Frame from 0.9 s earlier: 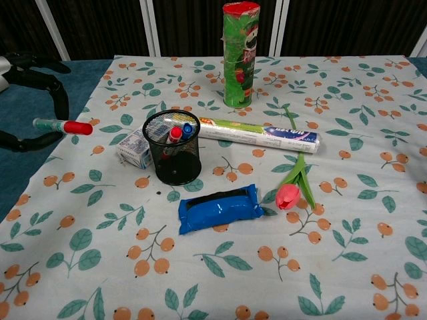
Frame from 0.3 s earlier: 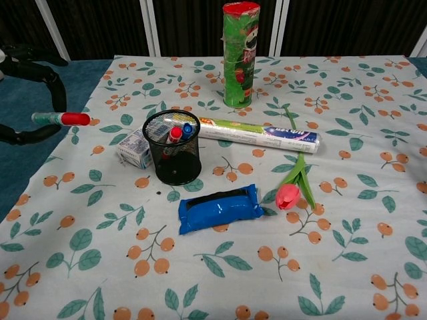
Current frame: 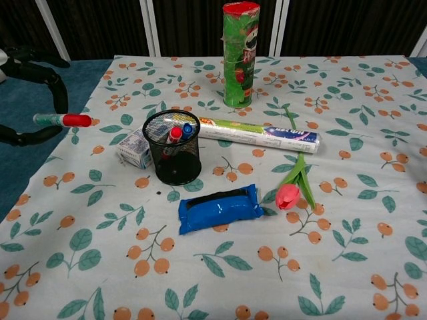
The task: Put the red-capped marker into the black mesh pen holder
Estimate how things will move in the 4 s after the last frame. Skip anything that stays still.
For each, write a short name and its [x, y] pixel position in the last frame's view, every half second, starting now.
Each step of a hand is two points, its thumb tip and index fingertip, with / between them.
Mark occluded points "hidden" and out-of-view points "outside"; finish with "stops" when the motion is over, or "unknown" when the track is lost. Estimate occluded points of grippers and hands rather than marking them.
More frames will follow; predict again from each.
red-capped marker: [62, 120] [64, 122] [99, 105] [167, 80] [191, 93] [185, 111] [185, 126] [185, 135] [185, 135]
black and silver robot hand: [59, 129]/[62, 112] [61, 131]/[64, 114] [95, 115]/[97, 97] [161, 93]/[162, 78] [188, 104]/[187, 93] [185, 117]/[186, 106] [168, 112]/[177, 90] [103, 110]/[118, 58] [19, 114]/[36, 23]

